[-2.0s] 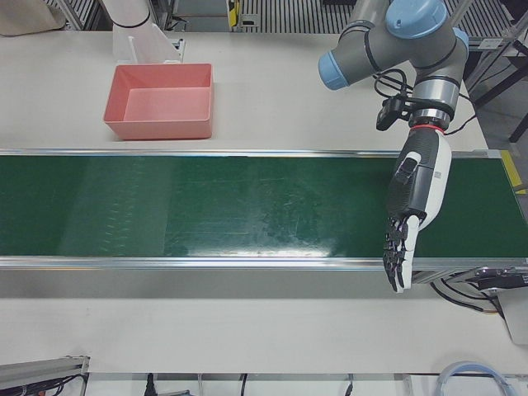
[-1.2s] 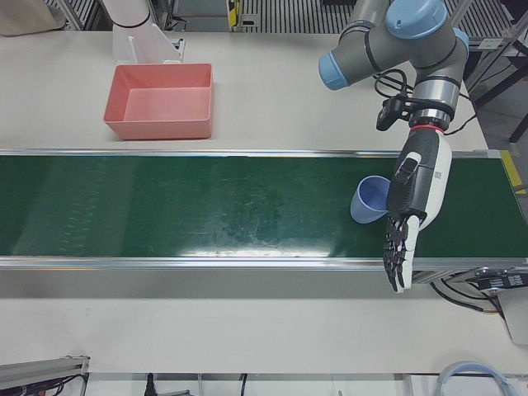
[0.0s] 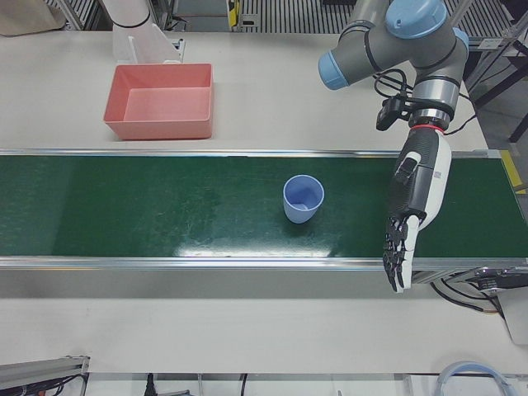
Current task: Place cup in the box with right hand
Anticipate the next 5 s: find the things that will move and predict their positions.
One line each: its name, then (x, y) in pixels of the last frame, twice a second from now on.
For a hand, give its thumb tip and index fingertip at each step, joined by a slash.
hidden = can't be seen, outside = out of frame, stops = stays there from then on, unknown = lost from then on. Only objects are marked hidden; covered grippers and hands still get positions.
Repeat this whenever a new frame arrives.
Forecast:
blue plastic cup: (303, 198) (272, 198) (242, 198) (213, 197) (184, 197) (155, 197) (126, 197) (98, 197) (70, 197) (41, 197) (21, 196)

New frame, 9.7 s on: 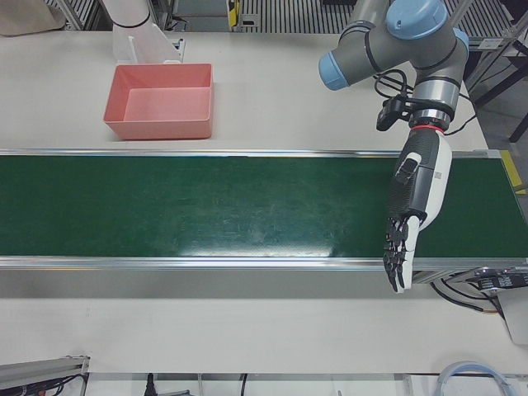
blue plastic cup: hidden hidden hidden hidden (20, 59) (41, 60) (81, 63) (109, 62) (114, 62) (137, 82) (151, 95)
left robot hand: outside outside outside outside (12, 36)/(9, 40) (34, 39)/(33, 44) (75, 44)/(78, 51) (104, 40)/(112, 58) (96, 23)/(108, 61) (69, 25)/(80, 60) (51, 26)/(61, 59)

